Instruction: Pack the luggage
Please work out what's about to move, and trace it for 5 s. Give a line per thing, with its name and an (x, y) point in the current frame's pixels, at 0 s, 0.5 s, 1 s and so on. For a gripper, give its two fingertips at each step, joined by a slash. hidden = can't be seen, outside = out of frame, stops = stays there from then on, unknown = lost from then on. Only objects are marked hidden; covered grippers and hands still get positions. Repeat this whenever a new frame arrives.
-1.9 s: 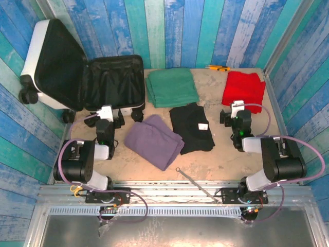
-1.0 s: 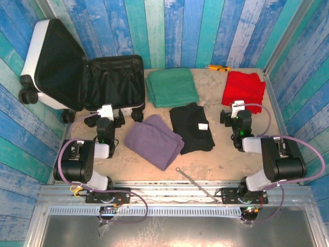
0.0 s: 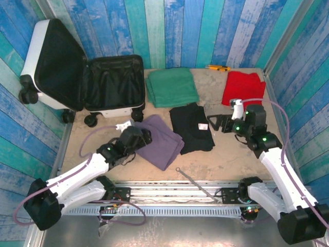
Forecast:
folded purple garment: (154, 142) (154, 142) (154, 142) (154, 142) (154, 142) (154, 142) (154, 142) (154, 143) (155, 138) (159, 135) (162, 134)
robot's left gripper: (135, 139)/(150, 132) (136, 153)/(150, 143) (130, 161)/(143, 151) (136, 162)/(144, 150) (135, 156)/(138, 144) (135, 156)/(138, 144) (135, 157)/(139, 145) (135, 158)/(139, 146) (134, 156)/(138, 145) (137, 155)/(141, 143) (138, 154)/(145, 143)
robot's right gripper: (208, 117)/(222, 117) (185, 156)/(197, 155) (174, 165)/(186, 165) (158, 151)/(170, 145) (153, 139)/(164, 131) (151, 134)/(160, 127) (149, 136)/(157, 130) (149, 137)/(150, 136) (153, 128)/(154, 128) (165, 127)/(165, 126) (165, 127)/(166, 126)

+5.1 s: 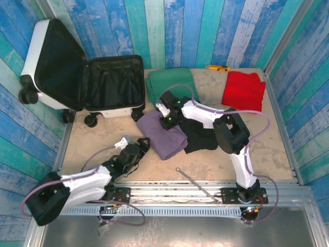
folded purple garment: (162, 134) (162, 134) (168, 129) (170, 124) (162, 112) (144, 94) (126, 77) (124, 82) (117, 86) stops
folded black garment with white label: (196, 128) (197, 128) (201, 124) stops
robot's left gripper: (140, 151)/(148, 140) (152, 142)/(159, 131) (163, 134)/(164, 132) (162, 130)/(164, 128) (165, 103)/(169, 102) (135, 71)/(139, 70) (122, 76)/(125, 75) (117, 82)/(121, 81) (94, 86)/(108, 81) (94, 79)/(112, 74) (117, 109)/(133, 105)
robot's right gripper: (165, 127)/(166, 126) (165, 127)/(167, 126) (170, 124)/(172, 123) (176, 125)/(187, 120) (203, 111)/(219, 107) (203, 118)/(218, 115) (203, 123)/(217, 119) (203, 125)/(217, 121) (203, 127)/(217, 123) (194, 128)/(208, 123) (185, 127)/(198, 121)

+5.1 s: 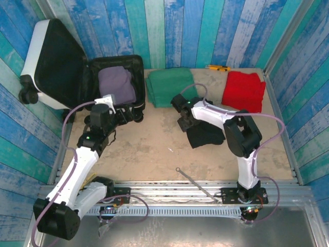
folded black garment with white label: (202, 123) (200, 125) (198, 127) (193, 128) (187, 130) (182, 131) (182, 132) (181, 132) (183, 129) (180, 109) (166, 94)
robot's left gripper: (117, 110)/(133, 106) (126, 126)/(140, 122) (146, 136)/(159, 133) (165, 138)/(176, 136) (171, 145)/(182, 142) (177, 144)/(187, 141) (176, 144)/(187, 139) (176, 140)/(183, 136) (181, 137)/(182, 136) (179, 116)/(181, 116) (149, 57)/(151, 56)
robot's right gripper: (186, 127)/(199, 121) (187, 126)/(195, 121) (188, 125)/(190, 124) (176, 131)/(178, 131) (173, 131)/(174, 130) (172, 131)/(173, 131) (171, 131)/(173, 131) (170, 132)/(172, 131) (176, 119)/(189, 117) (207, 113)/(225, 111) (214, 115)/(233, 114)

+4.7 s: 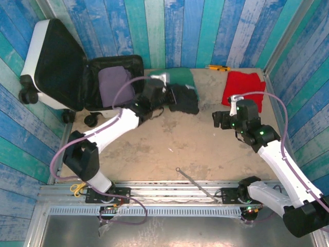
folded black garment with white label: (178, 97) (158, 92) (138, 87) (117, 83) stops
robot's left gripper: (178, 93)/(180, 92) (127, 47)/(128, 46) (122, 49)/(124, 48) (117, 95)/(125, 87) (99, 98)/(111, 87) (113, 75)/(122, 70) (111, 93)/(116, 88) (101, 94)/(113, 84) (111, 106)/(125, 100) (121, 128)/(134, 122) (122, 133)/(135, 125)
robot's right gripper: (213, 114)/(232, 113) (214, 115)/(233, 114) (214, 120)/(232, 118) (210, 123)/(227, 121) (209, 125)/(226, 122) (208, 125)/(225, 122) (212, 120)/(229, 118) (198, 103)/(215, 101) (178, 89)/(191, 85) (180, 88)/(194, 86) (186, 98)/(194, 98)

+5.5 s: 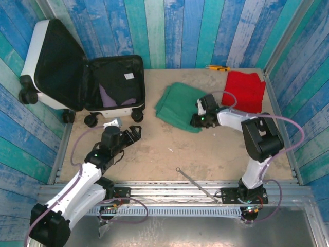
folded green garment: (182, 107) (186, 114) (187, 115) (189, 126) (191, 131) (192, 132) (192, 132) (194, 132) (197, 132) (195, 132) (193, 132)
robot's left gripper: (127, 135)/(140, 128) (136, 126)/(149, 122) (135, 129)/(150, 126) (137, 130)/(151, 127) (147, 139)/(159, 135) (135, 135)/(146, 128) (125, 148)/(135, 139) (137, 147)/(147, 141) (153, 139)/(161, 137) (171, 139)/(178, 140) (174, 140)/(181, 140)
robot's right gripper: (192, 123)/(197, 123) (200, 113)/(213, 113) (166, 120)/(177, 118) (171, 138)/(177, 136) (176, 140)/(189, 135) (158, 122)/(171, 116) (161, 134)/(172, 127) (173, 130)/(174, 129) (177, 126)/(179, 125) (175, 126)/(177, 125) (173, 126)/(175, 125)

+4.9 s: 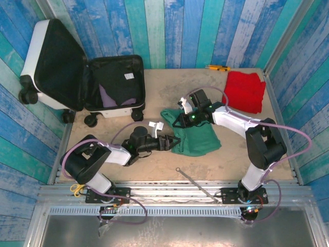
folded green garment: (193, 132) (193, 132) (192, 132) (192, 132) (191, 130) (161, 93) (128, 56) (112, 54) (105, 54) (114, 75) (113, 75)
robot's left gripper: (172, 141)/(180, 141) (179, 138)/(187, 139) (177, 138)/(189, 137) (182, 138)/(186, 138) (180, 136)/(182, 136) (168, 98)/(170, 97) (124, 45)/(127, 44) (112, 36)/(115, 35) (109, 47)/(111, 45) (118, 84)/(124, 73) (125, 89)/(128, 73)
robot's right gripper: (174, 125)/(175, 125) (173, 126)/(174, 126) (170, 129)/(171, 129) (170, 129)/(172, 129) (177, 122)/(193, 117) (206, 117)/(225, 113) (208, 123)/(227, 119) (207, 132)/(225, 129) (206, 136)/(224, 132) stops

